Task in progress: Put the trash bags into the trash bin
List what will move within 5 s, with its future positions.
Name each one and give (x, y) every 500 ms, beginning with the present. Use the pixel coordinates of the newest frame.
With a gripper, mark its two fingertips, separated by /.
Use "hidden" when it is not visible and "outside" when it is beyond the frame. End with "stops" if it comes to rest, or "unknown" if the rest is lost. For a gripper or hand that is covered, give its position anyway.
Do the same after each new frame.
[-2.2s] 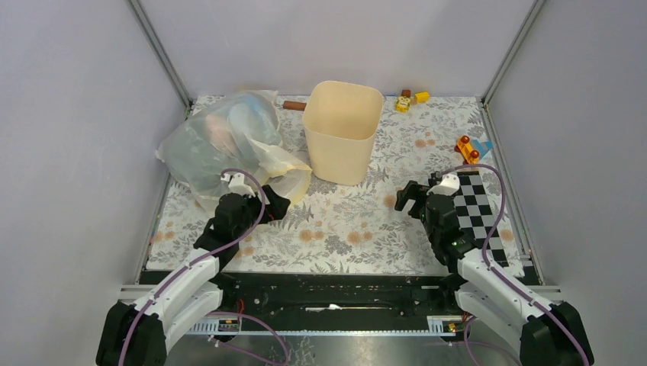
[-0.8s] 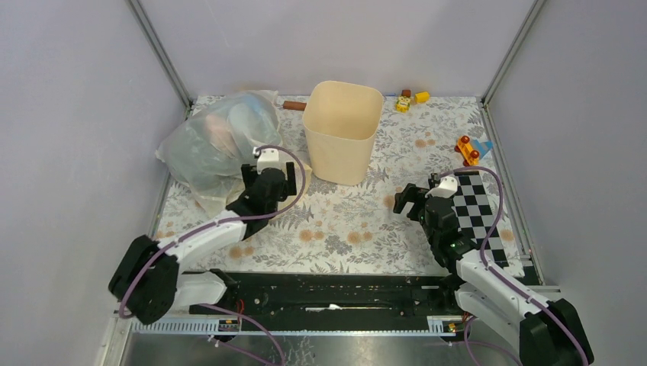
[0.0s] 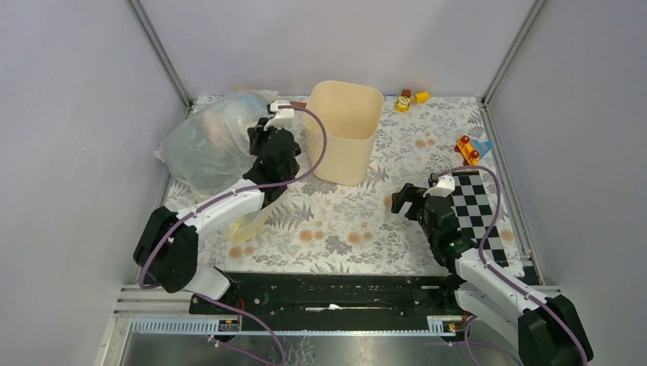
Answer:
large translucent plastic bag: (223, 158) (249, 163) (253, 164) stops
robot's left gripper: (250, 129)/(250, 129) (328, 138)/(328, 138) (321, 155)/(334, 162) (312, 157)/(312, 157) (319, 152)/(319, 152) (317, 157)/(318, 157) (282, 166)/(312, 177) (278, 191)/(305, 198) (280, 189)/(306, 194) (280, 181)/(280, 181) (250, 188)/(250, 188)
robot's right gripper: (394, 194)/(419, 198) (376, 198)/(398, 196) (356, 204)/(375, 200) (328, 192)/(340, 188) (306, 184)/(319, 178) (307, 174)/(310, 172) (304, 173)/(304, 173) (301, 170)/(301, 170) (299, 167)/(299, 167) (295, 170)/(306, 166) (298, 183)/(310, 175)

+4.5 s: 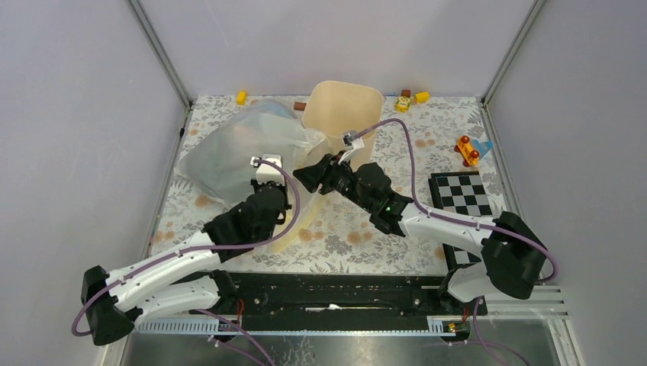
robot's left gripper: (282, 181)/(282, 181) (255, 186)/(255, 186) (222, 180)/(222, 180) (232, 158)/(232, 158) (223, 154)/(223, 154) (214, 164)/(214, 164) (207, 173)/(207, 173) (206, 175)/(206, 175) (211, 165)/(211, 165) (208, 162)/(208, 162) (210, 169)/(210, 169)
robot's right gripper: (294, 171)/(304, 168) (299, 180)/(311, 173) (291, 181)/(304, 174) (280, 165)/(293, 157) (289, 166)/(302, 159) (282, 207)/(292, 196) (264, 203)/(264, 203) (261, 175)/(262, 173) (244, 157)/(255, 148) (241, 151)/(261, 141) (245, 180)/(265, 170)

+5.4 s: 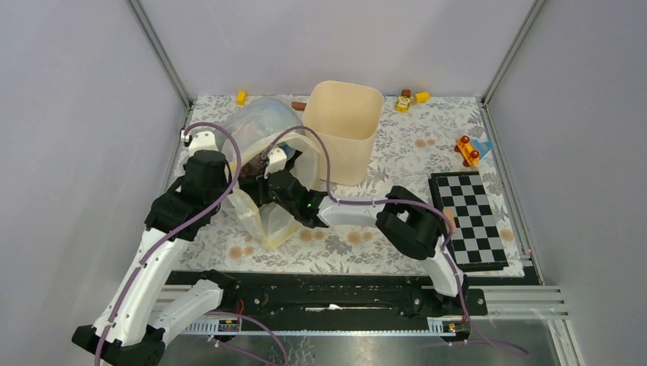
large translucent plastic bag: (260, 168) (259, 170) (254, 170) (248, 171) (245, 173) (245, 176) (244, 177) (233, 168) (222, 156) stops
black trash bag: (257, 185) (288, 182) (332, 181) (372, 189) (379, 200) (362, 213) (360, 215) (358, 218) (352, 219) (337, 207) (337, 207)
robot's left gripper: (215, 178)/(215, 178) (229, 184)/(229, 184) (258, 186)/(258, 186) (242, 192)/(242, 192) (214, 183)/(231, 161) (181, 173)/(201, 147) (283, 170)/(289, 169) (251, 172)/(251, 172) (239, 175)/(246, 169) (250, 168)/(272, 159) (296, 208)/(316, 209)
robot's right gripper: (255, 183)/(255, 183) (299, 171)/(299, 171) (380, 153)/(380, 153) (404, 174)/(404, 174) (380, 193)/(380, 193) (370, 200)/(372, 200) (370, 202)/(372, 201) (371, 204)/(372, 203) (353, 207)/(371, 204) (350, 210)/(374, 205) (343, 215)/(359, 212)

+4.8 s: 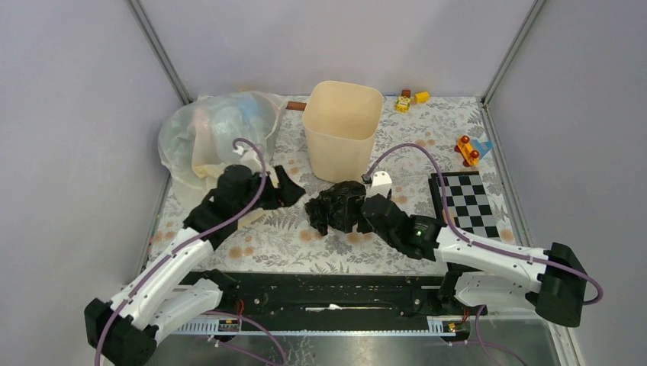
robot's left gripper: (283, 192)/(304, 189) (306, 213)/(327, 217) (310, 224)/(314, 224) (297, 222)/(297, 222) (280, 217)/(280, 217) (264, 211)/(264, 211) (271, 204)/(271, 204) (292, 210)/(294, 210) (293, 208)/(294, 208) (272, 185)/(272, 185) (259, 181)/(263, 180)
robot's right gripper: (341, 214)/(366, 209) (342, 207)/(357, 207) (348, 210)/(348, 210) (381, 207)/(381, 207) (419, 201)/(419, 201) (451, 196)/(451, 196) (448, 191)/(461, 198) (378, 200)/(406, 193) (352, 215)/(375, 205) (368, 205)/(377, 204) (383, 198)/(385, 198)

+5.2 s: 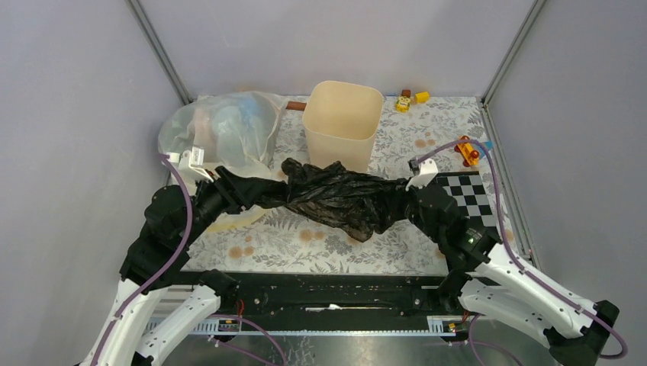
black trash bag: (337, 198) (329, 204) (340, 207) (353, 209) (348, 212) (344, 213) (342, 213) (339, 213) (332, 216) (337, 215) (350, 208)
robot's left gripper: (256, 181)/(267, 179) (221, 186)/(247, 173) (243, 190)/(267, 184) (305, 227)/(319, 226) (338, 250)/(351, 245) (353, 252)/(364, 239) (352, 217)/(353, 216) (334, 214)/(334, 214) (323, 218)/(323, 218) (317, 225)/(317, 225) (299, 217)/(299, 217)
robot's right gripper: (378, 195)/(380, 194) (361, 187)/(364, 187) (362, 190)/(369, 193) (355, 185)/(365, 188) (364, 194)/(364, 194) (365, 195)/(365, 195) (366, 196)/(366, 196) (383, 193)/(383, 193) (357, 200)/(375, 200) (360, 212)/(360, 212) (412, 170)/(412, 170)

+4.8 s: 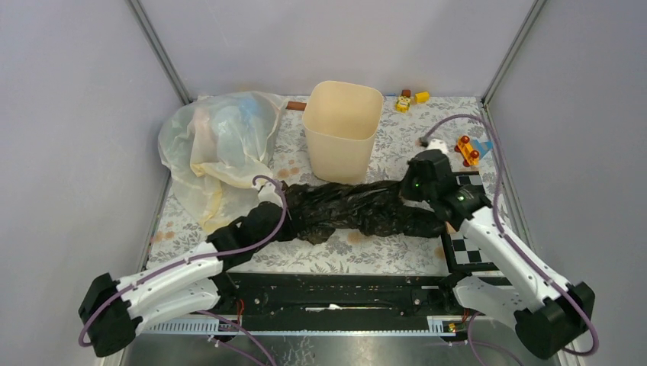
black trash bag: (351, 210) (349, 204) (341, 214) (333, 203) (320, 181) (321, 169) (330, 171) (330, 175) (330, 182) stops
robot's left gripper: (304, 223)/(304, 223) (293, 204)/(293, 204) (289, 180)/(289, 180) (282, 165)/(282, 165) (252, 143)/(252, 143) (243, 139)/(243, 139) (303, 139)/(303, 139) (334, 126)/(334, 126) (343, 130)/(343, 130) (337, 135)/(337, 135) (328, 134)/(328, 134)
robot's right gripper: (399, 185)/(399, 185) (392, 168)/(411, 170) (378, 199)/(403, 196) (372, 224)/(392, 222) (398, 198)/(398, 198) (430, 164)/(430, 164) (398, 168)/(415, 167) (382, 170)/(405, 159) (336, 202)/(357, 187) (309, 187)/(335, 179) (296, 179)/(324, 171)

